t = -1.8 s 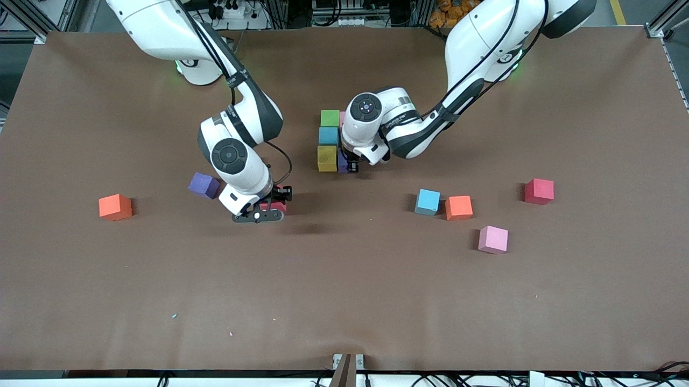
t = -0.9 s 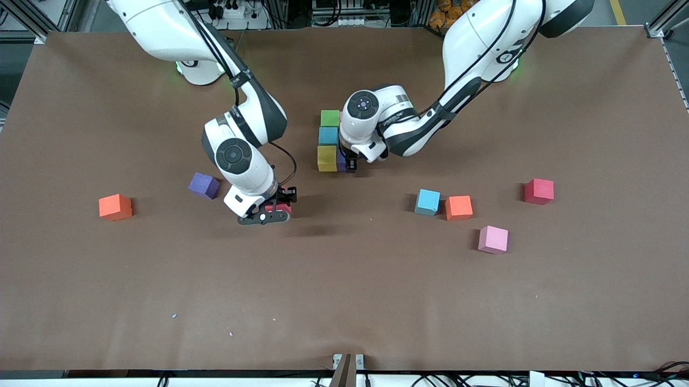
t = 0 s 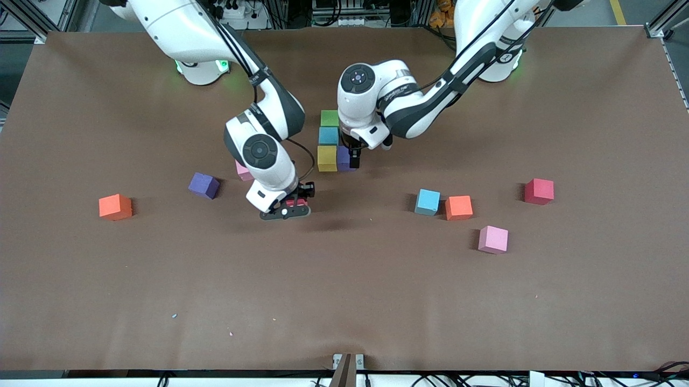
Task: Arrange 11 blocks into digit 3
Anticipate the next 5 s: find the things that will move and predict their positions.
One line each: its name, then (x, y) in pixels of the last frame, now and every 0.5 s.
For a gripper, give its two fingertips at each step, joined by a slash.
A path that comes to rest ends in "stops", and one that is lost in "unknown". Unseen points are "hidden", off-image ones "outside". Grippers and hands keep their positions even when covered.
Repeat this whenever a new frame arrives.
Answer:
red block: (296, 202) (319, 196) (327, 189) (328, 187) (328, 185) (328, 184) (328, 182) stops
light blue block: (427, 202) (427, 202) (427, 202) (427, 202) (427, 202) (427, 202) (427, 202) (424, 199) (407, 191) (390, 178) (377, 170)
robot's left gripper: (355, 165)/(354, 138) (389, 187)/(386, 159) (424, 207)/(420, 178) (430, 212)/(432, 183) (426, 210)/(432, 182) (430, 211)/(436, 184) (428, 213)/(434, 187) (427, 209)/(430, 193) (411, 200)/(411, 184) (391, 184)/(390, 168) (379, 177)/(377, 162)
robot's right gripper: (287, 201)/(305, 199) (310, 196)/(327, 195) (318, 187)/(335, 186) (318, 187)/(335, 186) (318, 185)/(335, 184) (318, 184)/(335, 183) (318, 183)/(335, 183) (313, 178)/(336, 178) (306, 179)/(335, 179) (266, 181)/(296, 178) (251, 171)/(279, 166)

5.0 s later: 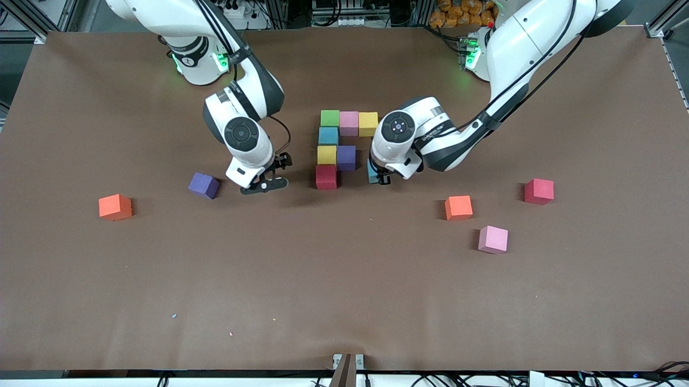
light blue block: (378, 171) (372, 165) (369, 162) stops
pink block: hidden (248, 167) (248, 167) (248, 167) (248, 168) (248, 178) (263, 192) (282, 208) (301, 222) (319, 219) (323, 213)
robot's left gripper: (380, 177)/(378, 162) (374, 172)/(373, 158) (371, 168)/(370, 154) (369, 165)/(369, 151) (369, 166)/(368, 151) (367, 166)/(367, 151) (365, 165)/(365, 150) (366, 167)/(366, 150) (368, 174)/(368, 148) (378, 177)/(377, 150) (398, 190)/(403, 163)
robot's right gripper: (253, 172)/(281, 167) (235, 175)/(262, 168) (234, 174)/(260, 167) (233, 171)/(259, 165) (237, 171)/(253, 167) (239, 180)/(256, 176) (241, 198)/(259, 193) (262, 214)/(279, 209) (289, 221)/(306, 218) (308, 215)/(325, 213) (314, 208)/(330, 206)

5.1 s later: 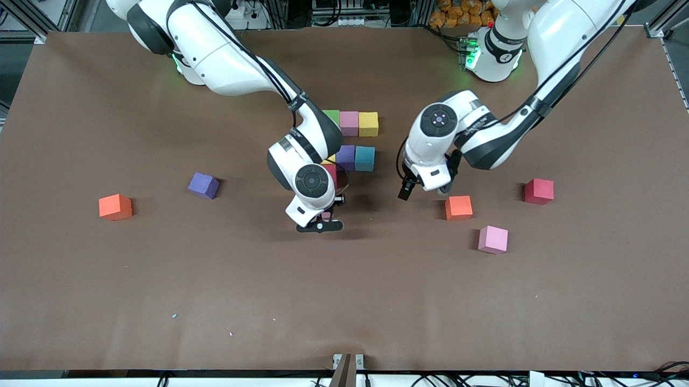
pink block: (324, 211) (325, 207) (326, 204) (326, 203) (327, 202) (327, 200) stops
orange block: (459, 207) (459, 207) (459, 207) (459, 207) (459, 207) (459, 207) (459, 207) (458, 207) (451, 209) (420, 209) (383, 208)
robot's left gripper: (403, 194)/(412, 168) (426, 207)/(446, 187) (452, 216)/(478, 202) (452, 212)/(480, 203) (453, 210)/(481, 204) (452, 213)/(480, 207) (448, 213)/(476, 207) (451, 215)/(474, 211) (453, 217)/(468, 211) (421, 221)/(432, 209) (386, 217)/(393, 202)
robot's right gripper: (314, 206)/(330, 205) (316, 199)/(332, 199) (318, 197)/(334, 196) (317, 195)/(333, 195) (315, 195)/(336, 194) (315, 194)/(343, 193) (293, 204)/(324, 201) (214, 226)/(248, 221) (141, 206)/(177, 202) (71, 169)/(111, 165) (5, 142)/(52, 138)

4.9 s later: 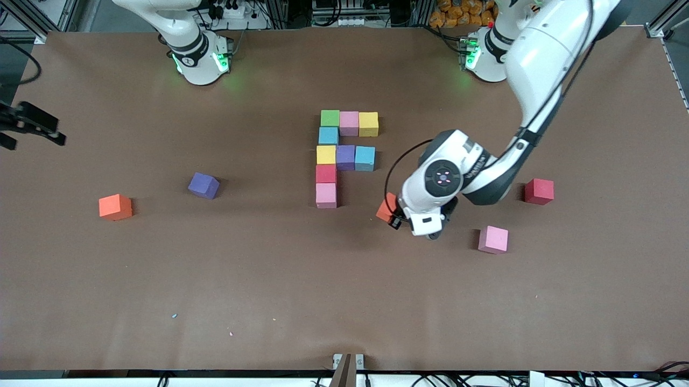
orange block: (390, 209) (368, 205) (354, 210) (349, 207) (350, 202) stops
robot's left gripper: (394, 219)/(403, 205) (374, 214)/(377, 198) (360, 218)/(360, 202) (355, 214)/(355, 198) (355, 209)/(355, 194) (358, 204)/(358, 189) (357, 203)/(358, 188) stops
robot's right gripper: (19, 146)/(64, 142) outside/(45, 130) outside/(42, 131) outside/(33, 130) outside/(27, 130) stops

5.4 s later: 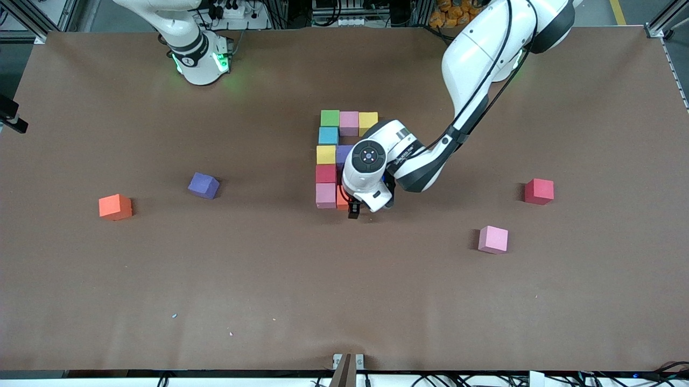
pink block: (493, 240) (493, 240) (493, 240) hidden (493, 240) (493, 240) (493, 240) (493, 240) (486, 239) (453, 230) (421, 221)
robot's left gripper: (352, 211)/(353, 185) (361, 210)/(365, 181) (413, 235)/(428, 207) (469, 243)/(501, 233) (485, 242)/(517, 246) (488, 240)/(518, 245) (485, 240)/(515, 245) (487, 242)/(507, 245) (481, 244)/(497, 243) (451, 242)/(466, 235) (418, 232)/(427, 219)

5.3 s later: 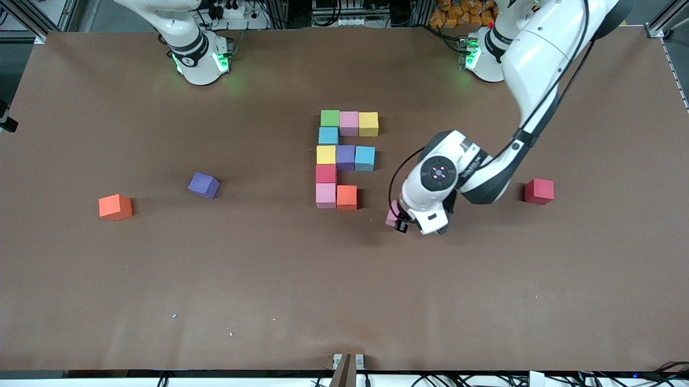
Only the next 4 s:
pink block: (399, 215) (387, 209) (375, 203) (370, 200) stops
robot's left gripper: (399, 224)/(404, 208) (379, 216)/(379, 200) (375, 210)/(373, 195) (370, 204)/(368, 189) (369, 203)/(368, 188) (369, 204)/(368, 188) (370, 210)/(368, 186) (370, 209)/(368, 180) (404, 209)/(407, 177)
robot's right gripper: outside/(14, 128) outside/(14, 128) outside/(14, 128) outside/(14, 128) outside/(14, 128) outside/(14, 128) outside/(18, 128) outside/(32, 127) (11, 137)/(55, 132)

